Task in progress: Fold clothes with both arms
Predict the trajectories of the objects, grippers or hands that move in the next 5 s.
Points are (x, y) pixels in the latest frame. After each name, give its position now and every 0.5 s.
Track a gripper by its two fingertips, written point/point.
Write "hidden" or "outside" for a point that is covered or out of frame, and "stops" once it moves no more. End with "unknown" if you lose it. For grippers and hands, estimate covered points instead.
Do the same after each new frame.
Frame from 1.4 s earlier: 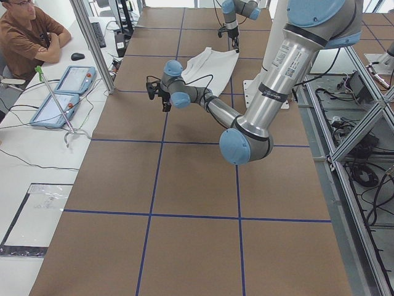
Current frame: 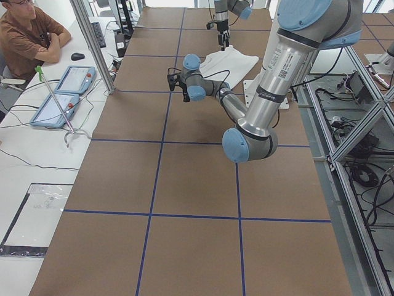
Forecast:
white cloth: (221, 70) (221, 70) (221, 70) (222, 70) (222, 70) (222, 70) (221, 70) (220, 71) (217, 73) (207, 79) (197, 83)
robot's left gripper: (184, 101)/(181, 88) (214, 94)/(211, 81) (226, 96)/(223, 85) (225, 99)/(222, 87) (224, 98)/(221, 88) (222, 96)/(220, 88) (220, 96)/(219, 90) (217, 93)/(216, 92) (206, 92)/(206, 92) (186, 98)/(186, 97) (164, 103)/(164, 103)
robot's right gripper: (225, 52)/(229, 48) (202, 44)/(207, 42) (197, 43)/(202, 42) (196, 43)/(201, 42) (196, 43)/(201, 41) (196, 43)/(201, 41) (196, 43)/(201, 41) (196, 43)/(201, 42) (194, 42)/(200, 41) (192, 42)/(198, 41) (191, 43)/(196, 41)

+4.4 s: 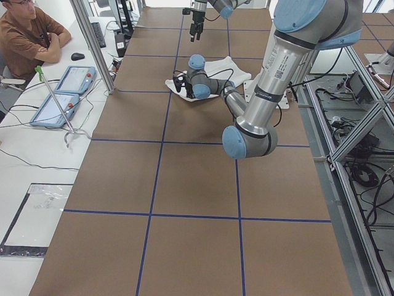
white cloth: (208, 79) (198, 83) (188, 86) (182, 88) (179, 89) stops
robot's left gripper: (188, 97)/(188, 96) (166, 103)/(166, 102) (151, 100)/(151, 100) (143, 96)/(143, 96) (138, 94)/(138, 94) (136, 97)/(135, 91) (133, 104)/(134, 90) (148, 113)/(150, 99) (161, 117)/(163, 102) (165, 121)/(167, 106) (165, 122)/(167, 108)
robot's right gripper: (193, 42)/(198, 41) (191, 43)/(196, 41) (190, 43)/(196, 41) (191, 44)/(196, 42) (191, 44)/(196, 42) (190, 46)/(195, 44) (191, 50)/(195, 47) (193, 56)/(196, 51) (196, 65)/(198, 57) (206, 73)/(204, 64) (213, 79)/(209, 70)

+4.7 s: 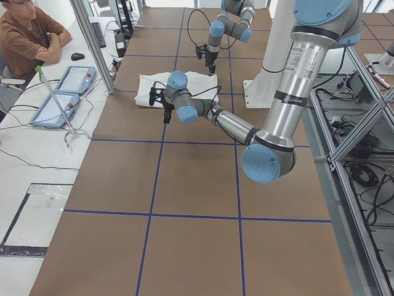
robot's right gripper: (210, 76)/(207, 67) (213, 80)/(209, 71) (214, 81)/(210, 72) (215, 82)/(210, 72) (213, 81)/(209, 72) (210, 79)/(207, 69) (209, 71)/(205, 62) (205, 69)/(202, 59) (193, 75)/(190, 66) (190, 82)/(187, 73) (192, 81)/(189, 71)

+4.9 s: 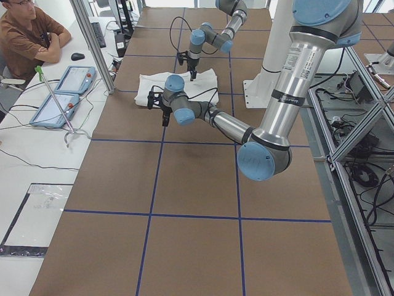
robot's left gripper: (164, 125)/(166, 110) (164, 124)/(165, 110) (164, 124)/(165, 110) (164, 123)/(165, 109) (164, 121)/(165, 106) (165, 118)/(166, 103) (187, 109)/(185, 95) (215, 102)/(211, 90) (221, 102)/(215, 90) (219, 105)/(213, 93) (218, 105)/(212, 94)
robot's right gripper: (192, 81)/(189, 72) (193, 80)/(190, 71) (194, 81)/(191, 72) (195, 78)/(192, 69) (197, 69)/(194, 60) (195, 63)/(192, 55) (197, 58)/(195, 51) (199, 57)/(197, 51) stops

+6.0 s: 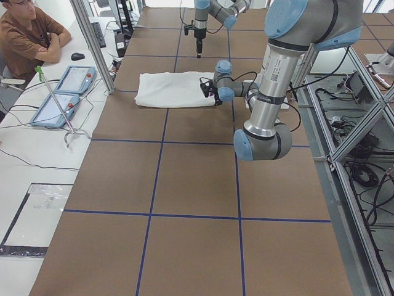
robot's left gripper: (216, 105)/(211, 96) (214, 103)/(211, 96) (214, 102)/(211, 96) (213, 101)/(211, 97) (213, 99)/(212, 99) (213, 99)/(213, 99) (213, 97)/(213, 97) (213, 94)/(213, 93) stops
robot's right gripper: (199, 58)/(198, 52) (199, 58)/(198, 52) (199, 59)/(198, 53) (199, 59)/(199, 53) (201, 61)/(201, 55) (204, 68)/(208, 62) (210, 73)/(216, 67) (210, 77)/(217, 70) (210, 79)/(217, 72) stops

